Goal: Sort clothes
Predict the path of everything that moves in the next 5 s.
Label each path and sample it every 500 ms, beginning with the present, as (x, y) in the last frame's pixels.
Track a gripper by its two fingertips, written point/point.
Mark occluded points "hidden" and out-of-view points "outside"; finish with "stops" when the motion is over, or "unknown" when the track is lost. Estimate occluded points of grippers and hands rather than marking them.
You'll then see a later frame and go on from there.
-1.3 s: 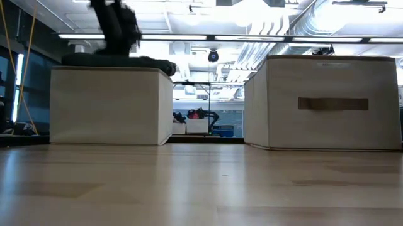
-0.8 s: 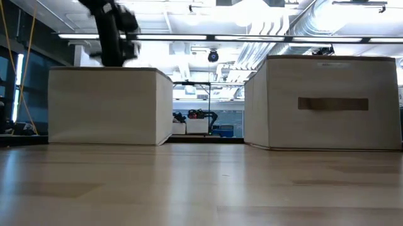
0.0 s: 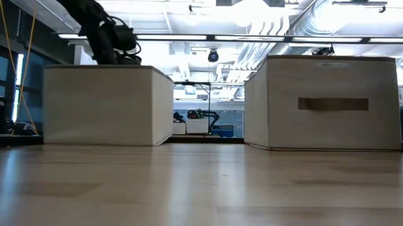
plain beige fabric bin: (108, 105) (93, 99) (98, 101) stops
robot's left gripper: (122, 104)/(122, 104) (114, 100)/(114, 100) (122, 102)/(122, 102) (123, 53)/(123, 53) (118, 17)/(118, 17) (118, 18)/(118, 18) (118, 18)/(118, 18) (118, 18)/(118, 18) (118, 19)/(118, 19) (118, 19)/(118, 19) outside
robot's right gripper: outside outside outside (262, 1)/(265, 14) outside outside outside outside (320, 61)/(320, 61) (318, 65)/(318, 65) (318, 65)/(318, 65)

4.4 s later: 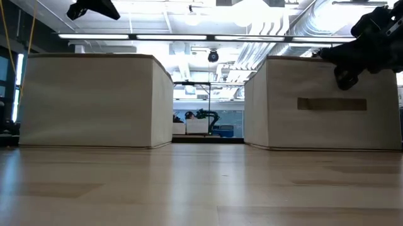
robot's left gripper: (118, 20)/(118, 20) outside outside outside (87, 43)/(87, 43) (92, 55)/(92, 55) (88, 46)/(88, 46) stops

